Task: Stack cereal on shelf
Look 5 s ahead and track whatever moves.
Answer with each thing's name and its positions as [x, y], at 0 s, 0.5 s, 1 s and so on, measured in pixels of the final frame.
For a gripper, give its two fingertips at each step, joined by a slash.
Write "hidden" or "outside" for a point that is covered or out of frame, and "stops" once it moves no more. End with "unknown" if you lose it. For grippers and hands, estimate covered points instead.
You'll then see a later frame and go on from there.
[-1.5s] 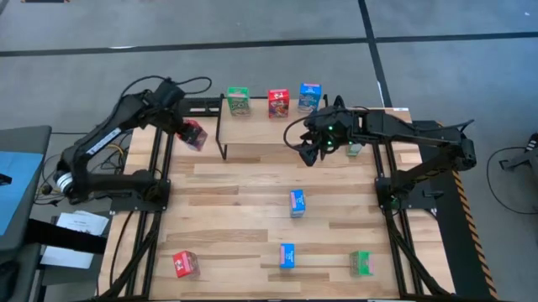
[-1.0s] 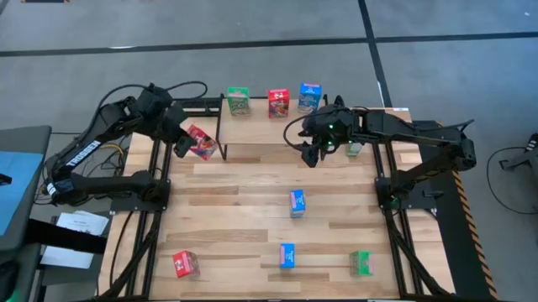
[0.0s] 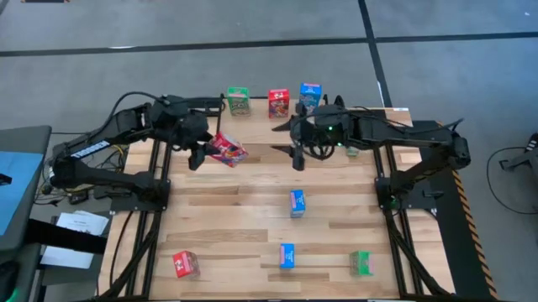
red cereal box: [226, 149] [231, 152] [236, 155] [240, 159] [242, 157] [243, 158] [244, 157] [244, 157] [244, 156] [245, 150] [258, 133]
robot's left gripper: [219, 142]/[220, 152] [228, 150]/[229, 160] [231, 151]/[230, 162] [235, 152]/[233, 164] [236, 150]/[235, 162] [238, 151]/[237, 163] [238, 150]/[237, 163] [238, 150]/[237, 163] [238, 143]/[237, 161] [235, 135]/[235, 154] [230, 136]/[231, 155]
robot's right gripper: [269, 145]/[271, 128] [259, 146]/[261, 129] [259, 161]/[259, 138] [253, 167]/[252, 145] [247, 166]/[248, 145] [246, 165]/[247, 144] [247, 164]/[248, 146] [247, 163]/[248, 148] [247, 162]/[248, 149] [248, 158]/[249, 144] [262, 139]/[265, 126]

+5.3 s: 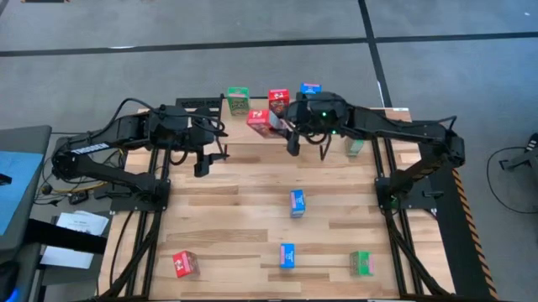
red cereal box: [266, 123] [276, 124] [281, 128] [275, 131] [276, 128] [278, 127] stops
robot's right gripper: [270, 130]/[273, 117] [280, 130]/[282, 119] [286, 136]/[288, 124] [279, 136]/[282, 125] [279, 133]/[283, 122] [280, 132]/[284, 120] [281, 131]/[286, 118] [286, 134]/[291, 121] [289, 139]/[294, 126] [288, 142]/[293, 130] [291, 143]/[298, 131]

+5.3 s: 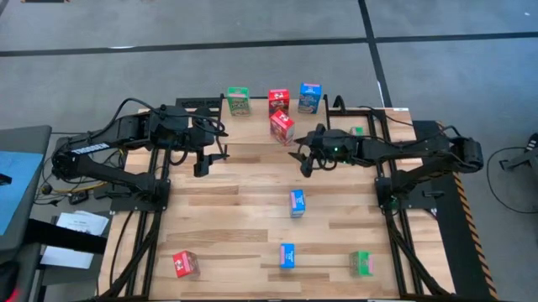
robot's right gripper: [288, 154]/[293, 141] [283, 152]/[288, 140] [281, 154]/[287, 142] [281, 148]/[287, 137] [283, 139]/[290, 129] [284, 136]/[291, 126] [284, 133]/[292, 123] [281, 133]/[288, 122] [286, 139]/[294, 129] [277, 145]/[283, 133] [274, 140]/[280, 127]

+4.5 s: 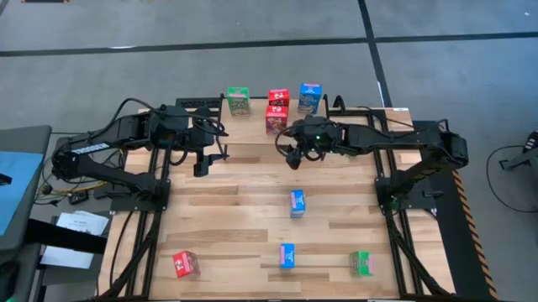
robot's right gripper: [277, 145]/[283, 133] [274, 140]/[280, 127] [268, 150]/[274, 137] [272, 137]/[279, 125] [272, 134]/[280, 123] [270, 140]/[277, 129] [267, 140]/[274, 129] [267, 135]/[275, 124] [268, 132]/[275, 121] [267, 134]/[275, 123] [266, 137]/[274, 125]

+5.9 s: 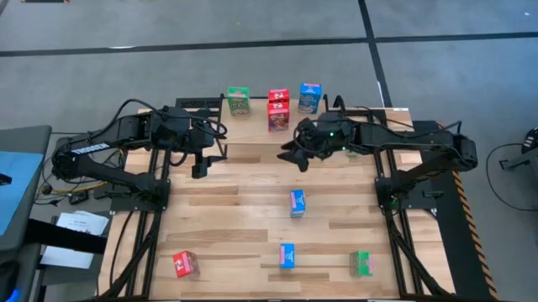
robot's right gripper: [277, 157]/[281, 148] [278, 171]/[278, 162] [277, 176]/[277, 168] [279, 177]/[272, 171] [280, 182]/[280, 173] [288, 184]/[298, 181] [293, 201]/[306, 196] stops

